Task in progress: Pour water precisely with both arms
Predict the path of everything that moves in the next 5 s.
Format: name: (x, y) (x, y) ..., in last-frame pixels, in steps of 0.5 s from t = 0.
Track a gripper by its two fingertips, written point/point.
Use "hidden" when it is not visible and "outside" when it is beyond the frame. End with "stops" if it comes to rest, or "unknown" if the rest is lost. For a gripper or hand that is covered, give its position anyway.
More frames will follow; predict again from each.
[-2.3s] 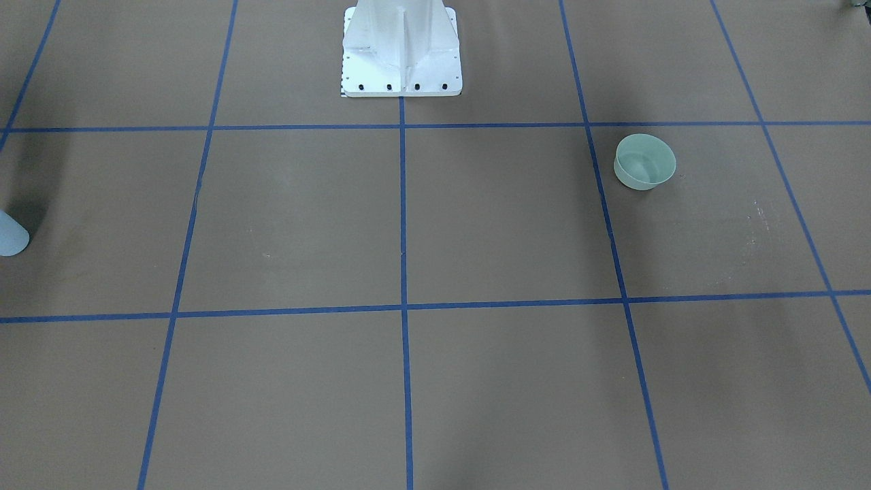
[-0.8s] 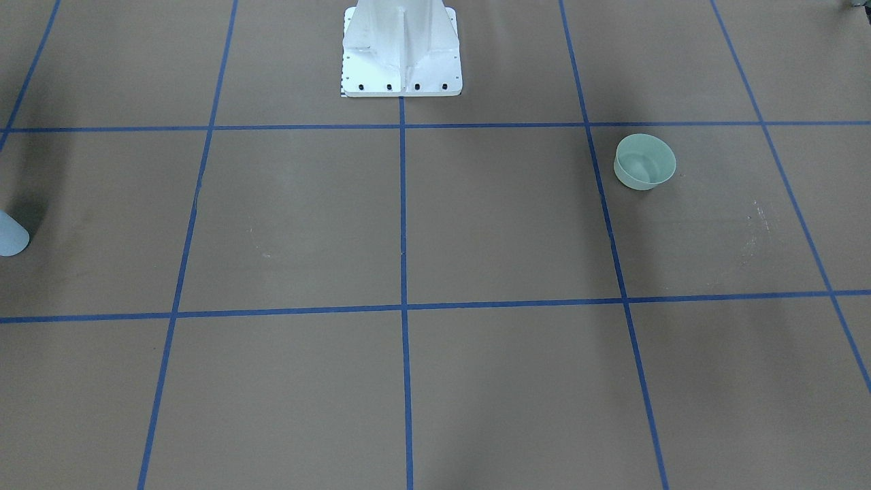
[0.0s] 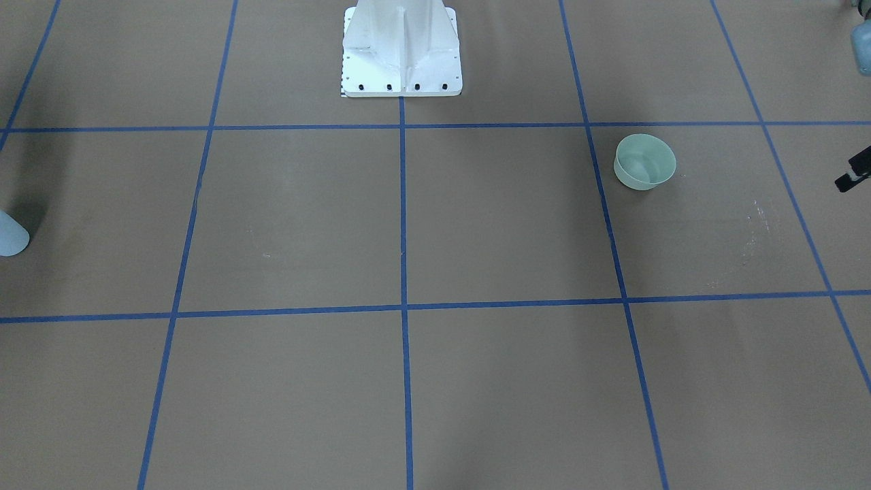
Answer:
light green bowl: (645, 162) (645, 162) (645, 162) (645, 162) (645, 162) (645, 162) (624, 160) (600, 158) (575, 155) (470, 182) (433, 202)
robot's left gripper: outside/(837, 188) (787, 191)/(750, 193) (734, 175)/(697, 172) (704, 164)/(668, 157) (692, 161)/(660, 154) (680, 161)/(653, 155) (665, 161)/(663, 161) (664, 149)/(663, 149) (614, 152)/(613, 152) (487, 178)/(486, 178) (434, 216)/(432, 216)

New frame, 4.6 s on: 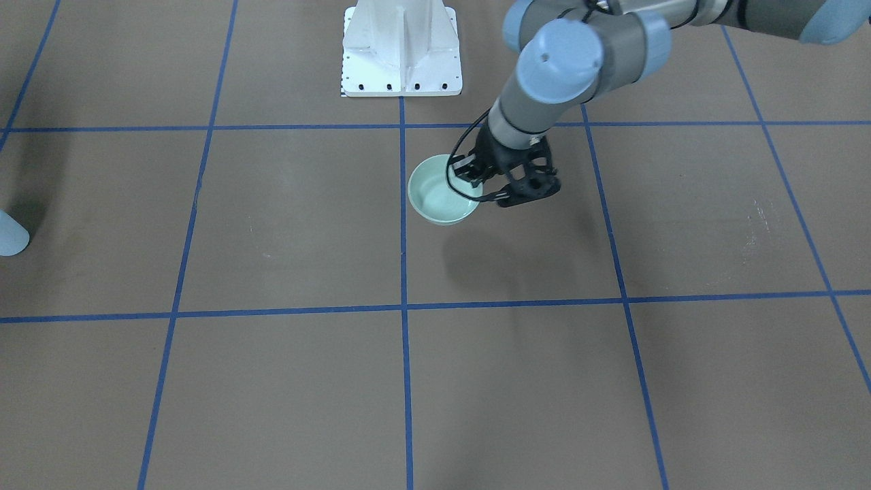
light green bowl: (444, 189) (430, 205) (417, 221) (404, 237) (403, 243) stops
robot's left gripper: (464, 188)/(462, 188) (434, 219)/(432, 219) (435, 226)/(434, 226) (433, 228)/(432, 228) (431, 231)/(429, 232) (445, 225)/(405, 233) (459, 211)/(410, 219) (488, 200)/(440, 209) (520, 189)/(474, 199) (530, 187)/(485, 197) (535, 186)/(490, 196)

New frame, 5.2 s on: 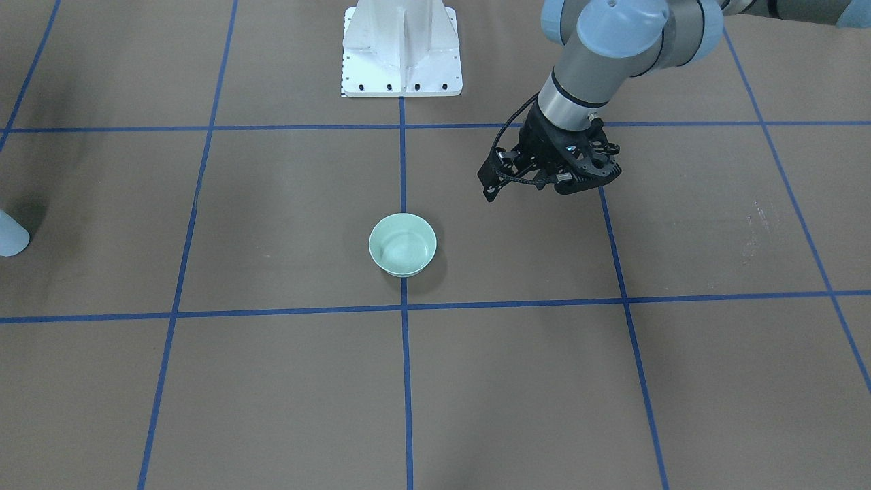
robot's right gripper: outside (5, 171)/outside (17, 186)/outside (18, 201)/outside (16, 211)/outside (22, 220)/outside (23, 222)/outside (27, 225)/outside (27, 226)/outside (25, 229)/outside (18, 235)/outside

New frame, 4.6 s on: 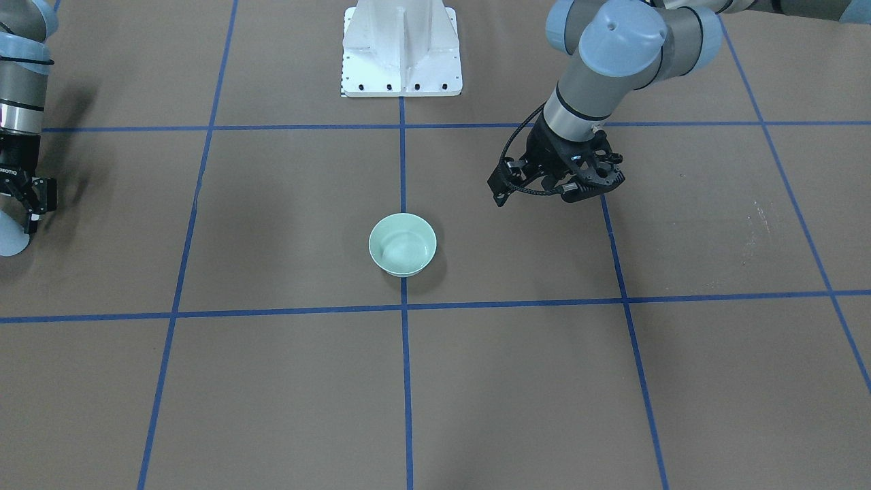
light blue cup: (4, 231) (4, 231) (3, 233) (2, 238) (2, 245) (14, 256) (43, 261) (113, 253) (205, 233) (307, 207) (367, 198)
robot's left gripper: (543, 189)/(500, 200) (543, 189)/(500, 201) (544, 190)/(500, 202) (542, 189)/(498, 201) (541, 189)/(497, 201) (540, 187)/(496, 198) (547, 183)/(502, 190) (636, 190)/(586, 188) (706, 196)/(653, 192) (724, 197)/(672, 195) (727, 200)/(675, 198)
robot's right gripper: (25, 231)/outside (18, 236)/outside (18, 241)/outside (8, 243)/outside outside outside (75, 272)/(24, 291) (183, 247)/(139, 273) (329, 207)/(296, 233) (372, 194)/(341, 219) (377, 189)/(348, 212)

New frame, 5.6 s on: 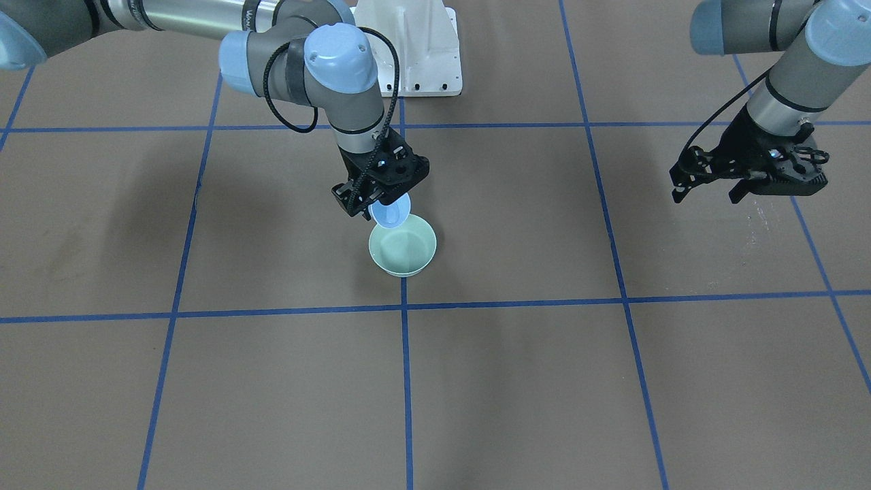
light blue cup: (389, 206) (389, 208) (388, 211) (387, 211) (386, 209) (389, 204) (387, 200) (355, 200) (244, 201) (132, 202) (83, 200)
robot's left gripper: (728, 200)/(676, 198) (730, 199)/(678, 197) (732, 198)/(680, 196) (732, 195)/(679, 193) (731, 192)/(678, 190) (730, 192)/(678, 190) (729, 193)/(676, 190) (728, 192)/(675, 190) (721, 192)/(669, 191) (697, 190)/(646, 191) (672, 187)/(623, 189)
robot's right gripper: (395, 196)/(366, 218) (394, 198)/(366, 219) (391, 199)/(362, 219) (397, 200)/(367, 219) (390, 197)/(359, 214) (391, 190)/(360, 207) (401, 190)/(370, 210) (383, 189)/(349, 211) (284, 197)/(237, 210) (161, 220)/(112, 213) (90, 218)/(46, 201)

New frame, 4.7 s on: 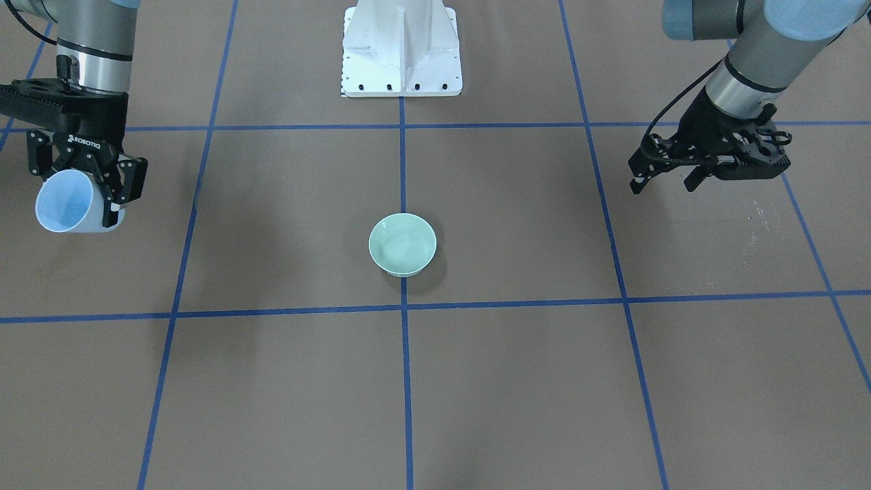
light blue cup: (78, 203) (89, 198) (100, 193) (106, 193) stops
robot's left gripper: (684, 188)/(635, 189) (655, 187)/(606, 190) (637, 186)/(588, 189) (619, 184)/(571, 186) (618, 185)/(570, 187) (618, 185)/(570, 187) (599, 182)/(551, 183) (498, 183)/(450, 185) (458, 222)/(411, 226) (456, 235)/(413, 238) (438, 238)/(421, 240)
robot's right gripper: (109, 225)/(62, 211) (93, 212)/(54, 195) (117, 211)/(81, 196) (118, 209)/(82, 194) (127, 206)/(80, 188) (120, 190)/(71, 172) (100, 173)/(46, 153) (54, 176)/outside outside outside outside

